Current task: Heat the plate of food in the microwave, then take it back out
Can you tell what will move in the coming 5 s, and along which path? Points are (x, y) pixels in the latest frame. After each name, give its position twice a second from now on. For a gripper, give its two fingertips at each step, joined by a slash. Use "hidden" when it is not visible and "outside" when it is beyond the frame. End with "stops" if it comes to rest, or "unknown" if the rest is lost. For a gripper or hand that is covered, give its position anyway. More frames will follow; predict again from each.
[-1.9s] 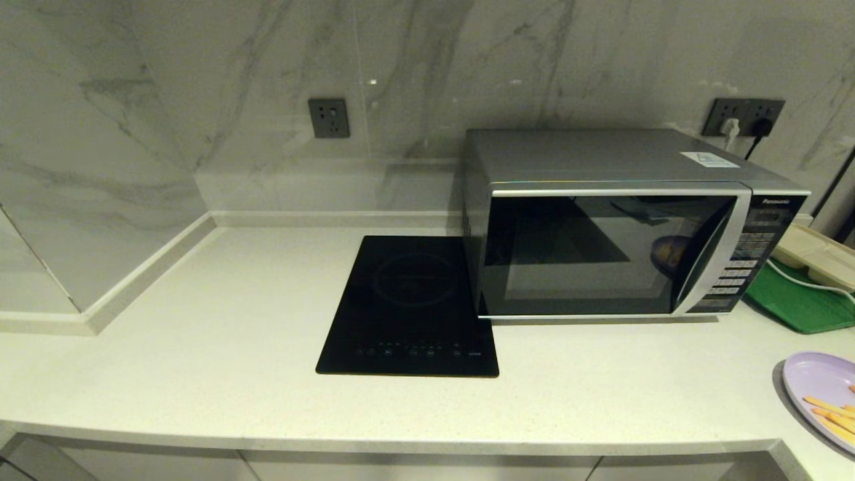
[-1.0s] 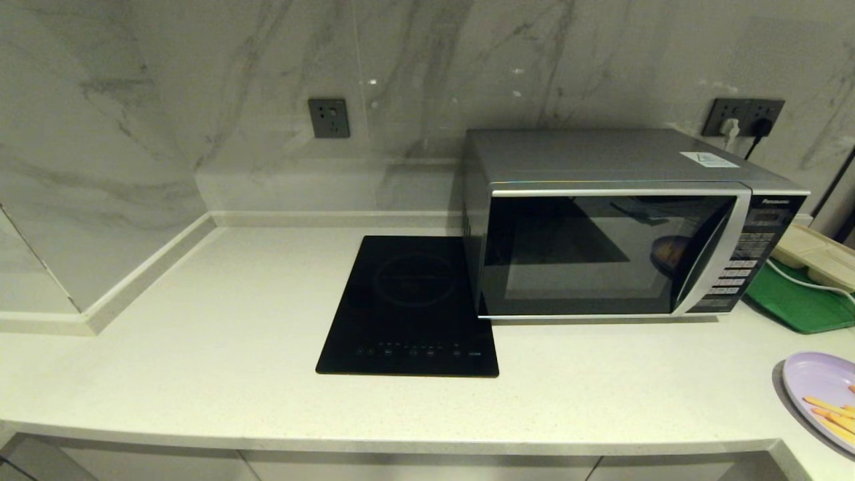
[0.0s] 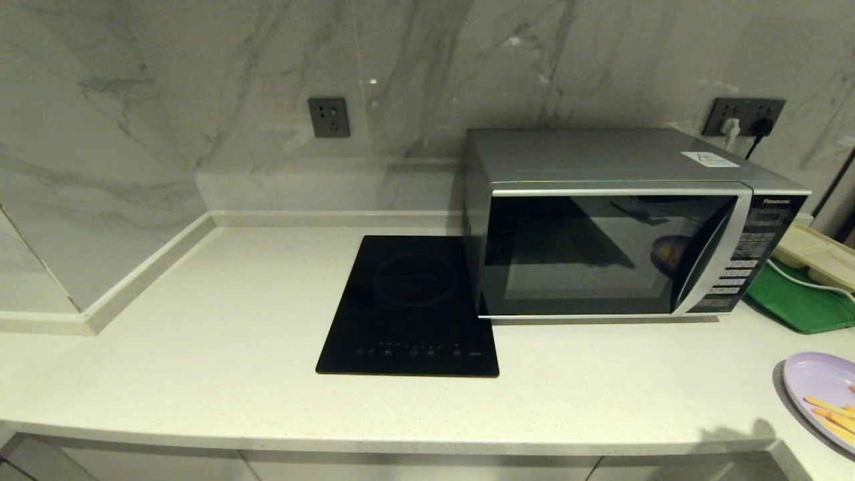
microwave door: (604, 253) (604, 253) (604, 253) (604, 253) (604, 253) (604, 253) (604, 253) (607, 253) (610, 253) (614, 255) (625, 266)
robot's right gripper: outside (789, 267)/(821, 269) (699, 269)/(764, 273) (679, 256)/(750, 262) (680, 254)/(750, 262) (686, 250)/(753, 259) (684, 249)/(750, 259) (691, 253)/(757, 264) (697, 255)/(765, 269) (719, 267)/(797, 283) (690, 282)/(771, 297)

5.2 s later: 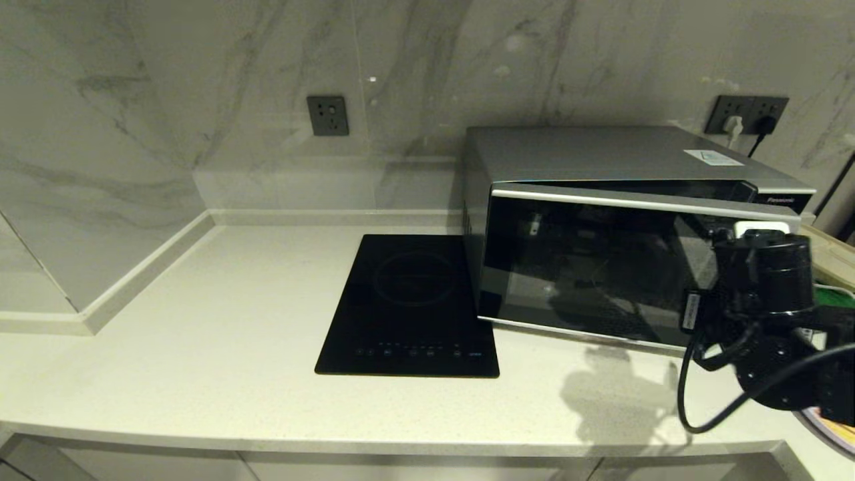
microwave door: (629, 270) (629, 270) (629, 270) (629, 270) (629, 270) (631, 272) (634, 276) (649, 301) (652, 333) (623, 355) (576, 365)
robot's right gripper: (676, 284)/(741, 292) (755, 252)/(758, 252) (734, 192)/(736, 192) (713, 177)/(715, 178) (713, 175)/(714, 176) (704, 184)/(706, 185) (706, 202)/(707, 203) (725, 231)/(727, 232) (723, 274)/(725, 275) (697, 301)/(698, 301) (648, 324)/(650, 324)

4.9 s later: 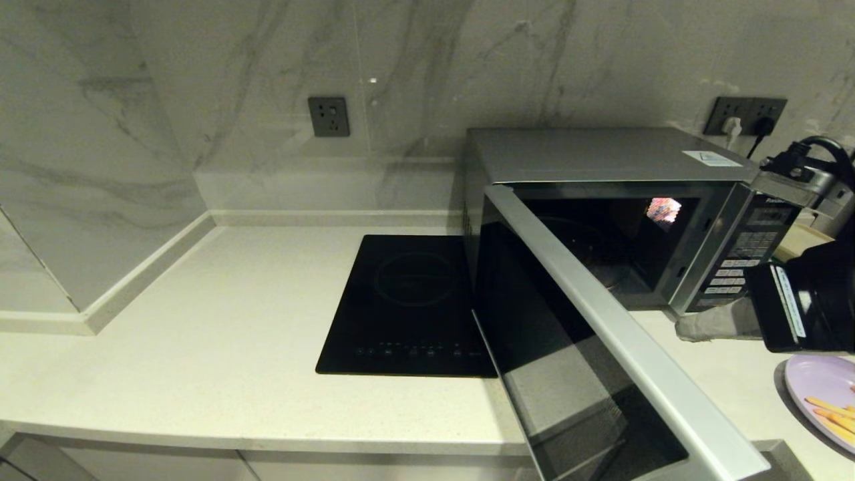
microwave door: (588, 365) (543, 366) (514, 366) (521, 366) stops
robot's right gripper: (664, 324)/(666, 324) (612, 313)/(614, 313) (734, 323)/(737, 324) outside outside outside outside outside outside outside outside

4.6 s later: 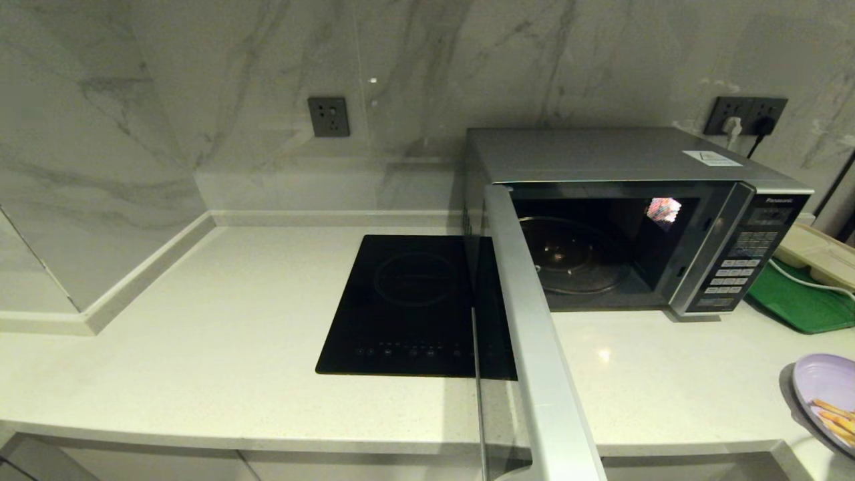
purple plate of fries: (848, 408) (851, 413) (854, 418) (852, 419) (843, 416) (830, 410) (804, 388) (771, 367) (722, 347) (665, 328) (627, 304)
robot's right gripper: outside outside outside outside outside outside outside (835, 405)/(836, 406) (775, 383)/(777, 385) (715, 356)/(716, 357) (672, 335)/(673, 336)

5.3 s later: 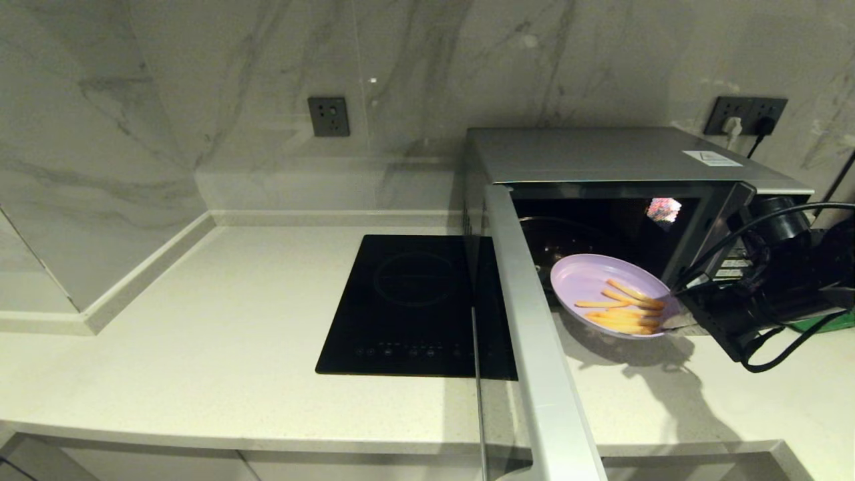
purple plate of fries: (615, 295) (594, 289) (587, 282) (580, 274) (574, 268) (569, 264) (566, 260) stops
robot's right gripper: (655, 322)/(656, 323) (631, 312)/(632, 314) (624, 305)/(625, 306) (616, 294)/(617, 295) (608, 289)/(609, 290) (603, 284)/(604, 286) (599, 279)/(600, 281) (599, 275)/(602, 278) (589, 258)/(609, 286) (600, 260)/(632, 299) (668, 301)/(692, 324)

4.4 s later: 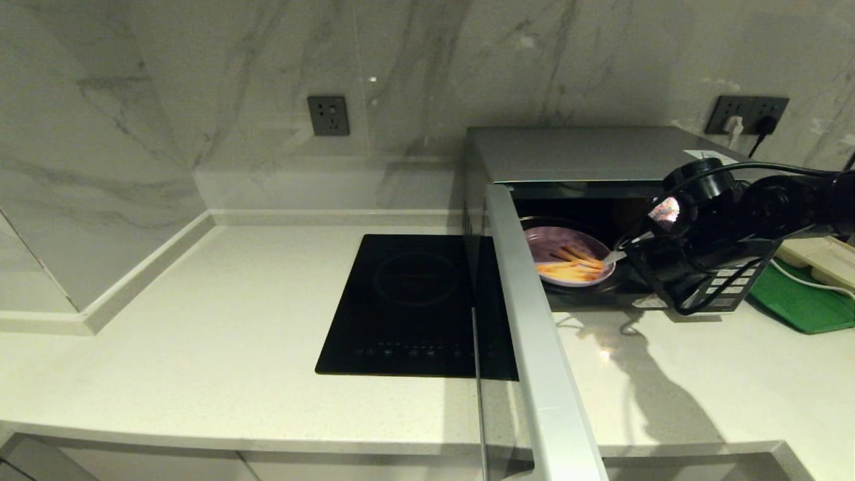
microwave door: (528, 366) (528, 366) (528, 366) (528, 366) (528, 366) (528, 366) (528, 366) (542, 363) (584, 354) (625, 345) (651, 325)
robot's right gripper: (596, 258)/(625, 296) (647, 284)/(675, 315) (749, 303)/(751, 304) (671, 268)/(673, 269) (592, 275)/(595, 276) (534, 267)/(537, 267) (468, 312)/(471, 312) (474, 346)/(477, 345) (516, 333)/(518, 332) (591, 311)/(594, 311) (680, 300)/(682, 301)

